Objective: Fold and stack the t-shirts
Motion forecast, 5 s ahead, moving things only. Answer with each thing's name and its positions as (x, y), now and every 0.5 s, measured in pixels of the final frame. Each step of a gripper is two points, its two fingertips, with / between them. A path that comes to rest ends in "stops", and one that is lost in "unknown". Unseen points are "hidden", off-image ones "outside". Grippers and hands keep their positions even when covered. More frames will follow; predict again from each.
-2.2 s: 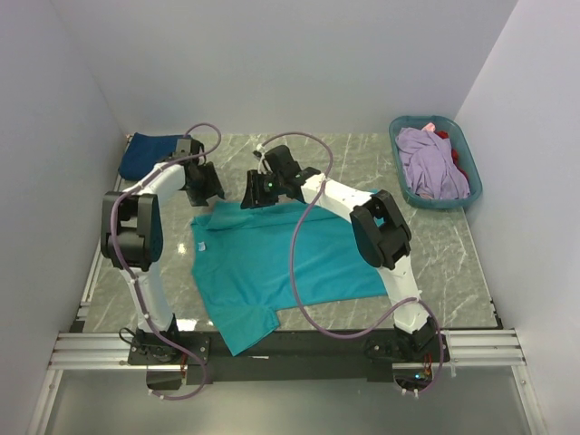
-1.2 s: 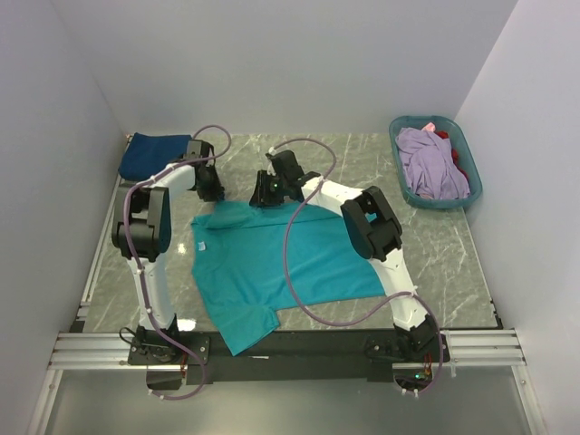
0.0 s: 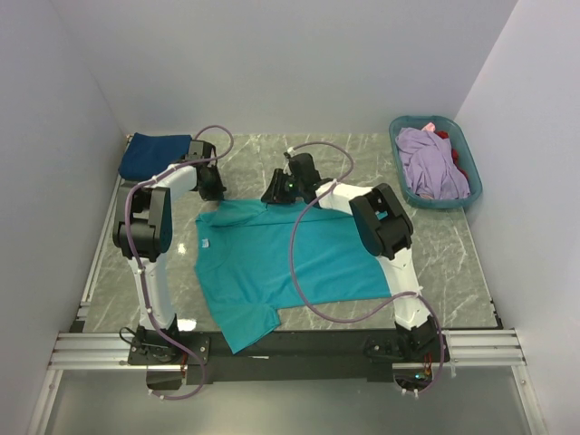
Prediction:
robot's left gripper: (224, 199)/(224, 199) (222, 203)/(222, 203) (216, 214)/(216, 214) (221, 226)/(221, 226) (226, 254)/(226, 254) (229, 264)/(232, 263) (212, 259)/(234, 249) (208, 231)/(222, 224) (205, 220)/(210, 217) (201, 220)/(207, 216) (199, 219)/(208, 214)
robot's right gripper: (261, 200)/(266, 201) (262, 203)/(262, 203) (254, 205)/(254, 205) (262, 223)/(262, 223) (266, 233)/(266, 233) (269, 240)/(270, 240) (282, 234)/(289, 233) (262, 231)/(268, 229) (242, 245)/(247, 243) (256, 262)/(262, 259) (333, 203)/(340, 206)

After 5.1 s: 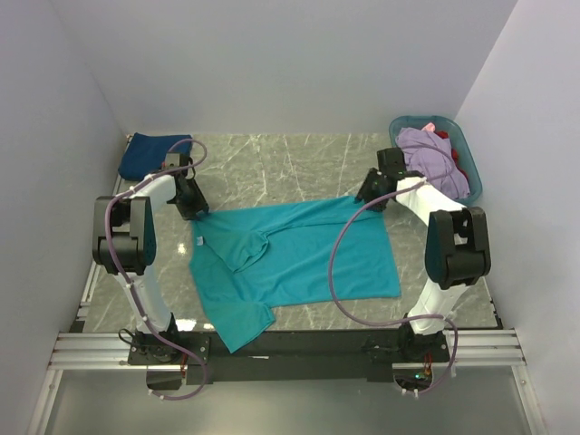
teal t-shirt: (290, 263) (288, 262) (285, 261) (285, 261) (284, 261) (283, 260) (283, 260) (277, 253) (273, 250) stops
robot's left gripper: (198, 219)/(207, 214) (192, 218)/(201, 213) (192, 218)/(201, 213) (192, 218)/(200, 214) (190, 219)/(201, 213) (186, 218)/(205, 206) (190, 217)/(199, 211) (194, 210)/(203, 204) (195, 198)/(207, 190) (176, 195)/(198, 181) (169, 226)/(193, 211)
robot's right gripper: (355, 202)/(364, 207) (368, 202)/(377, 212) (369, 209)/(373, 214) (375, 217)/(375, 217) (375, 216)/(376, 218) (363, 196)/(370, 201) (349, 195)/(352, 198) (350, 192)/(354, 195) (352, 179)/(356, 182) (356, 191)/(361, 193) (354, 206)/(359, 208)

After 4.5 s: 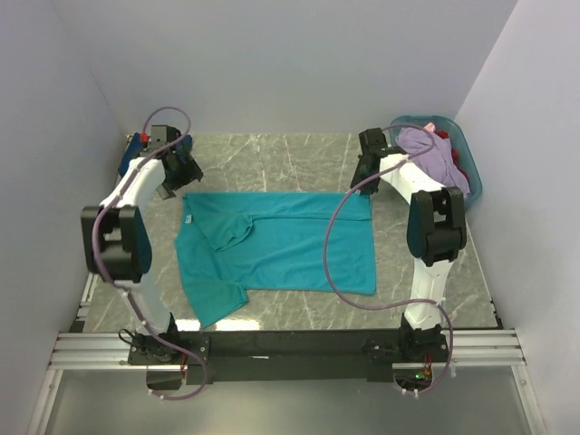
teal t-shirt: (270, 247) (270, 247) (273, 244) (276, 241) (277, 239) (277, 239) (277, 239) (278, 233) (282, 222) stops
robot's left gripper: (176, 195)/(198, 181) (169, 226)/(193, 211) (169, 222)/(192, 207) (169, 223)/(193, 208) (170, 226)/(193, 211) (181, 253)/(205, 239) (202, 256)/(225, 246) (211, 240)/(232, 231) (205, 243)/(227, 233) (197, 264)/(213, 254) (198, 262)/(208, 256)
robot's right gripper: (356, 191)/(361, 193) (354, 206)/(359, 208) (351, 198)/(356, 200) (352, 187)/(357, 188) (355, 182)/(362, 184) (350, 213)/(359, 215) (326, 235)/(334, 236) (325, 222)/(334, 223) (336, 221)/(347, 223) (355, 241)/(367, 244) (368, 242)/(379, 246)

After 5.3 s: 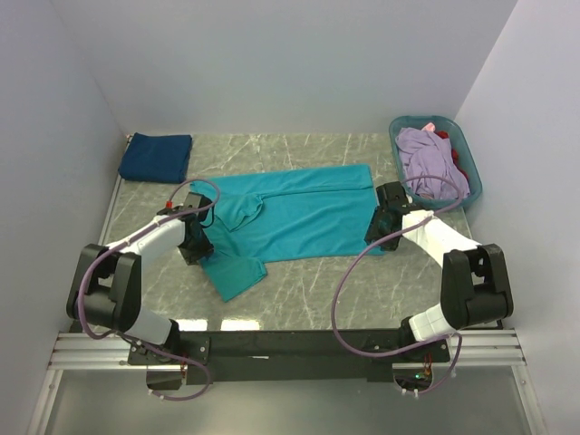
robot's left gripper: (197, 263)/(206, 258) (202, 263)/(205, 261) (203, 262)/(203, 262) (203, 262)/(203, 262) (203, 263)/(203, 263) (203, 264)/(203, 264) (200, 269)/(200, 269) (197, 271)/(197, 271) (194, 254)/(194, 254) (193, 241)/(193, 241) (193, 233)/(193, 233)
robot's right gripper: (369, 243)/(381, 248) (378, 242)/(389, 247) (385, 244)/(394, 249) (381, 250)/(389, 255) (381, 251)/(387, 255) (380, 252)/(385, 255) (390, 261)/(390, 261) (394, 259)/(394, 259) (393, 240)/(393, 240) (387, 223)/(387, 223) (384, 212)/(384, 212)

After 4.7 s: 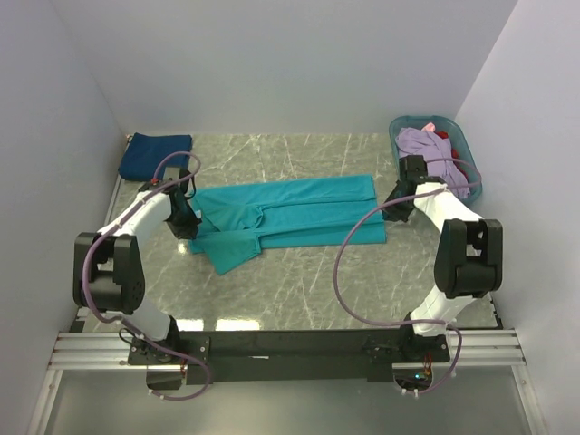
robot's left gripper: (193, 238)/(193, 238) (193, 232)/(193, 232) (189, 232)/(194, 229) (181, 234)/(208, 219) (202, 264)/(221, 253) (219, 259)/(219, 259) (223, 208)/(223, 208) (220, 194)/(220, 194) (207, 196)/(225, 185) (195, 218)/(209, 210) (193, 228)/(207, 220)
robot's right gripper: (386, 218)/(386, 218) (383, 212)/(383, 212) (381, 215)/(385, 218) (348, 202)/(357, 206) (276, 230)/(284, 232) (264, 236)/(272, 237) (283, 232)/(292, 231) (297, 232)/(306, 232) (324, 225)/(333, 225) (337, 223)/(342, 224) (331, 212)/(336, 214)

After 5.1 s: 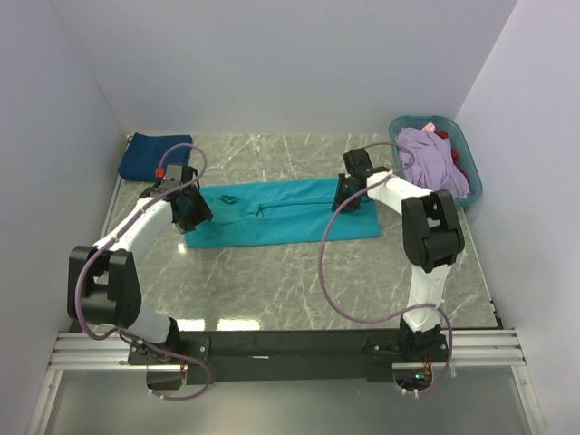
teal t-shirt: (282, 212) (282, 212) (282, 212) (282, 212) (282, 212) (282, 212) (282, 212) (281, 211) (286, 214) (291, 216) (293, 218)
robot's left gripper: (196, 228)/(210, 219) (216, 203)/(220, 200) (224, 203)/(227, 202) (220, 189)/(226, 186) (195, 216)/(205, 209) (196, 244)/(203, 240) (196, 237)/(204, 232) (199, 220)/(207, 216) (202, 196)/(217, 190) (201, 181)/(225, 169) (220, 193)/(242, 183)
robot's right gripper: (333, 209)/(338, 211) (338, 207)/(344, 209) (346, 216)/(352, 218) (353, 223)/(359, 226) (366, 226)/(372, 229) (360, 225)/(365, 227) (361, 234)/(367, 235) (353, 251)/(359, 251) (327, 275)/(336, 272) (327, 232)/(344, 230) (331, 233)/(348, 232)

